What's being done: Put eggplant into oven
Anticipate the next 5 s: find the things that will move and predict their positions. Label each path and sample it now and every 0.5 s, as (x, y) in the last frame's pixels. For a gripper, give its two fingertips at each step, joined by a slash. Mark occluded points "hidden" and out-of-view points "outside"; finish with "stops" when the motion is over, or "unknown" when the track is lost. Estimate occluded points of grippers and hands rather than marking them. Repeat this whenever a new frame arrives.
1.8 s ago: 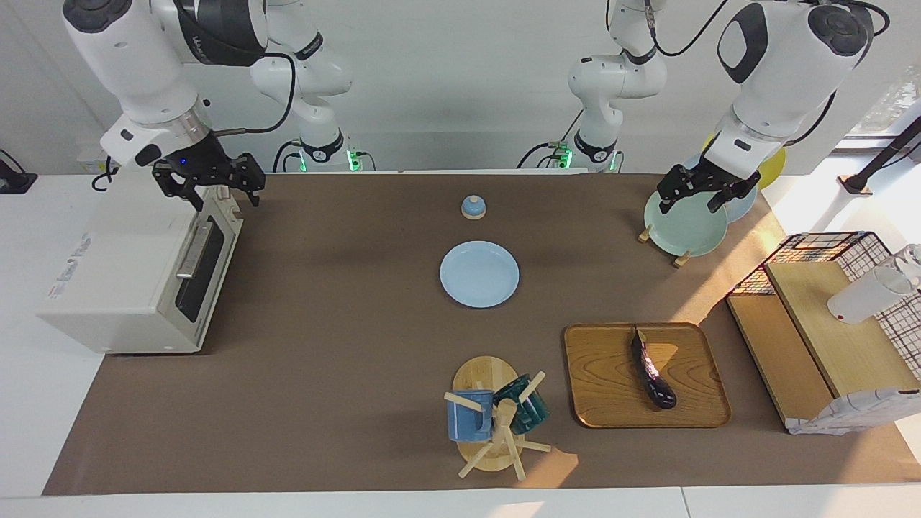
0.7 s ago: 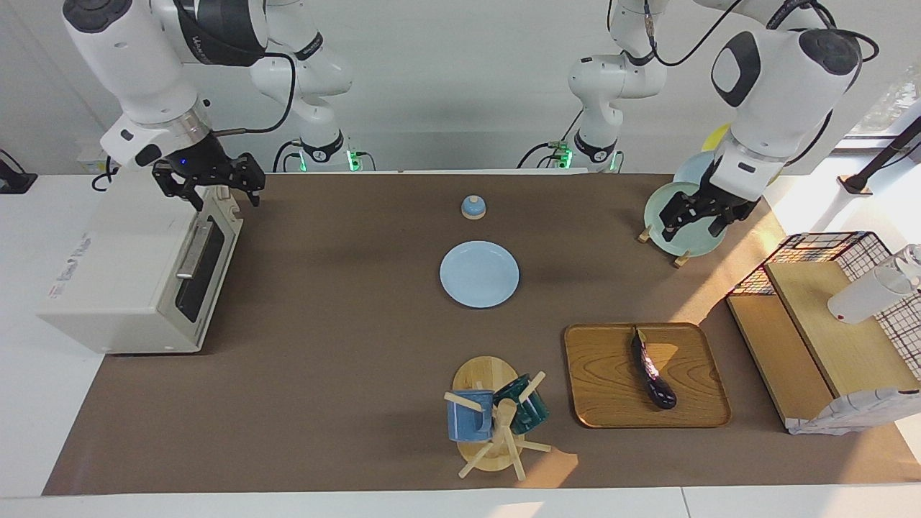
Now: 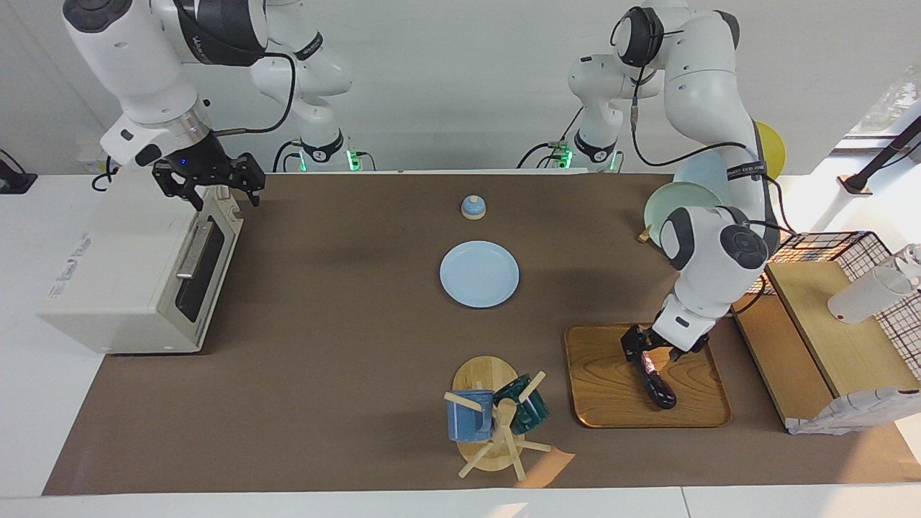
dark purple eggplant: (653, 374) (653, 374) (653, 370) (648, 351) (564, 293) (492, 269) (481, 266) (483, 268) stops
oven door with glass window: (202, 269) (202, 269) (202, 269) (202, 269) (202, 269) (202, 269) (209, 268) (237, 280) (246, 288) stops
robot's left gripper: (631, 360)/(672, 360) (623, 362)/(662, 365) (637, 363)/(651, 364) (635, 324)/(647, 325) (545, 276)/(557, 276) (477, 261)/(488, 262) (470, 260)/(480, 261) (471, 262)/(489, 263) (500, 267)/(539, 267) (615, 264)/(659, 263) (649, 224)/(694, 225)
robot's right gripper: (201, 207)/(254, 203) (200, 206)/(252, 203) (209, 219)/(241, 216) (204, 236)/(205, 236) (195, 242)/(195, 242) (198, 243)/(198, 243) (218, 248)/(219, 248) (280, 294)/(281, 294) (290, 305)/(290, 305) (349, 301)/(355, 301) (402, 272)/(433, 267)

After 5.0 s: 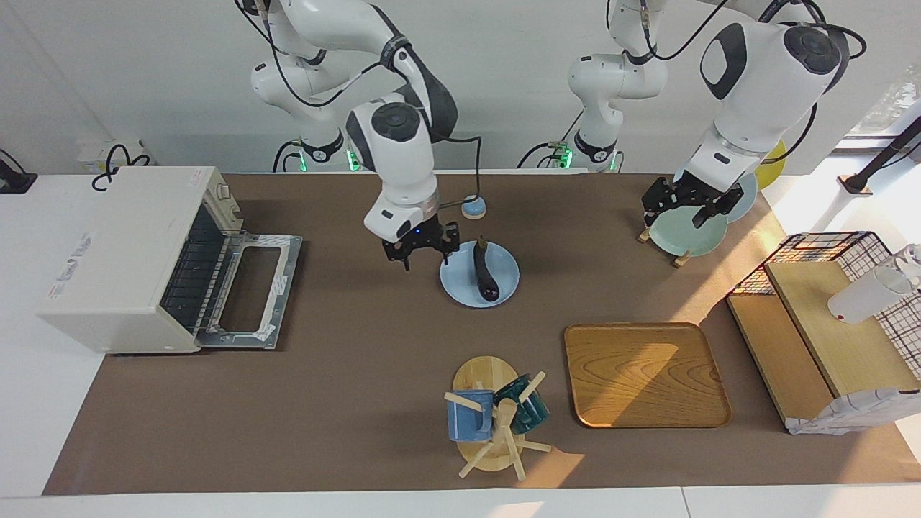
dark purple eggplant: (484, 273) (484, 273) (484, 273) (484, 273) (476, 269) (409, 273) (280, 282) (211, 276) (182, 272) (189, 269) (203, 267)
light blue plate: (479, 273) (479, 273) (479, 273) (479, 273) (474, 271) (410, 273) (290, 277) (228, 273) (202, 270) stops
robot's left gripper: (650, 224)/(695, 225) (662, 208)/(709, 207) (662, 207)/(709, 206) (665, 210)/(711, 210) stops
robot's right gripper: (405, 270)/(437, 266) (497, 263)/(538, 263) (508, 270)/(541, 269) (514, 270)/(525, 270) (510, 266)/(512, 267) (436, 281)/(437, 281) (321, 264)/(322, 264) (254, 260)/(255, 259) (239, 259)/(240, 259) (232, 260)/(259, 256) (300, 260)/(318, 256)

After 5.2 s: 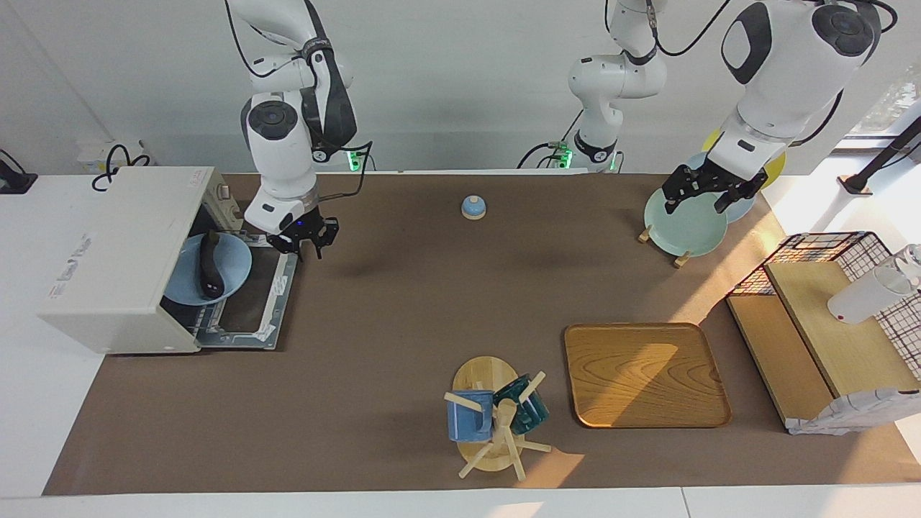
dark purple eggplant: (209, 266) (208, 266) (206, 266) (193, 264) (184, 262) hidden hidden hidden hidden hidden hidden
light blue plate: (207, 269) (207, 269) (206, 269) (196, 267) (181, 264) (166, 263) stops
oven door with glass window: (250, 291) (250, 291) (250, 291) (239, 282) (221, 274) (202, 269) stops
robot's right gripper: (314, 273)/(315, 273) (322, 286)/(322, 286) (295, 296)/(295, 296) (283, 288)/(283, 288) (205, 261)/(205, 261) (190, 233)/(210, 230) (177, 224)/(230, 216) (199, 223)/(252, 217) (195, 218)/(247, 212) (186, 215)/(238, 212) (181, 209)/(234, 205)

